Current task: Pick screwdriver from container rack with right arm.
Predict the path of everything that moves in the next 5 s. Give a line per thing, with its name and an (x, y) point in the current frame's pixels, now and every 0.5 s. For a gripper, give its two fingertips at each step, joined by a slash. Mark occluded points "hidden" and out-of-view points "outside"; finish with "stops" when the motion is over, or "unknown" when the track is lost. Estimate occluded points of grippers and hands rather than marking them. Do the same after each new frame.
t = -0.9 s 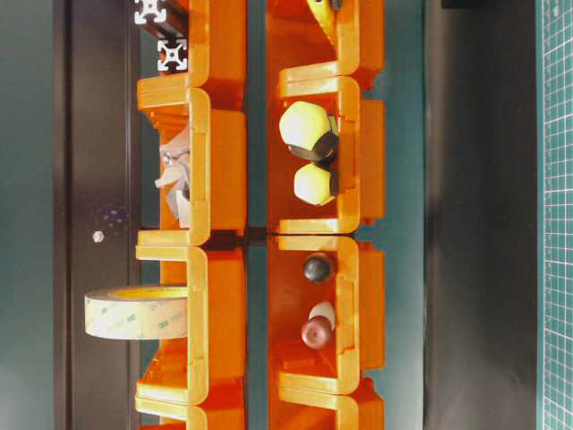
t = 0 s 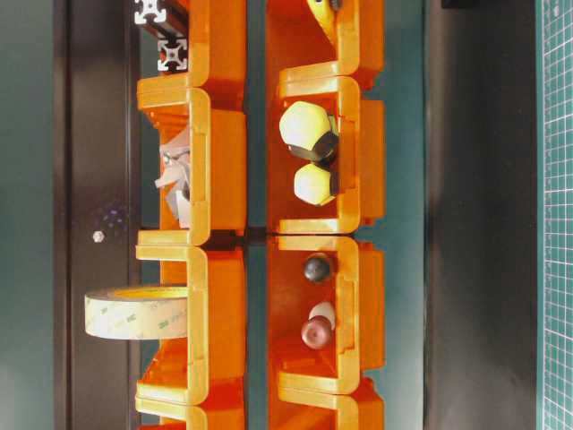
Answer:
large yellow and black screwdriver: (312, 133) (312, 133) (312, 133) (312, 133) (312, 133) (311, 131) (310, 130) (309, 128) (296, 87) (281, 46) (250, 18)
black two-finger gripper: outside (84, 35)/(98, 17) (162, 70)/(172, 52) (181, 50)/(203, 38) (215, 91)/(306, 62) (241, 113)/(332, 87) (264, 128)/(337, 108) (286, 143)/(341, 129) (270, 95)/(326, 83) outside outside

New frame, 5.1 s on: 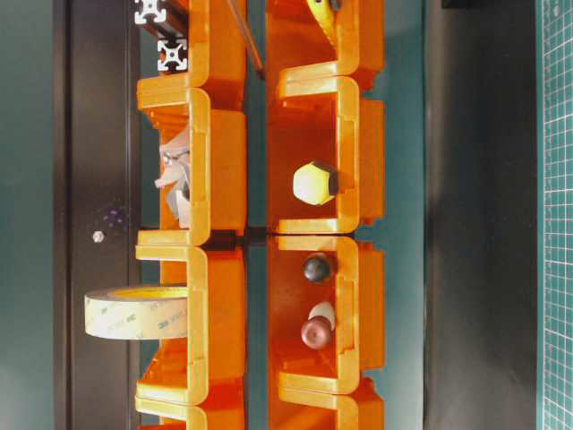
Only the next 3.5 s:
large yellow and black screwdriver: (238, 16) (249, 38) (453, 122) (515, 197) (550, 188) hidden hidden hidden
black two-finger gripper: outside outside (379, 54)/(462, 12) (471, 195)/(551, 155) (518, 188)/(571, 146) (571, 167)/(571, 124) (568, 176)/(571, 134) (390, 124)/(528, 101)

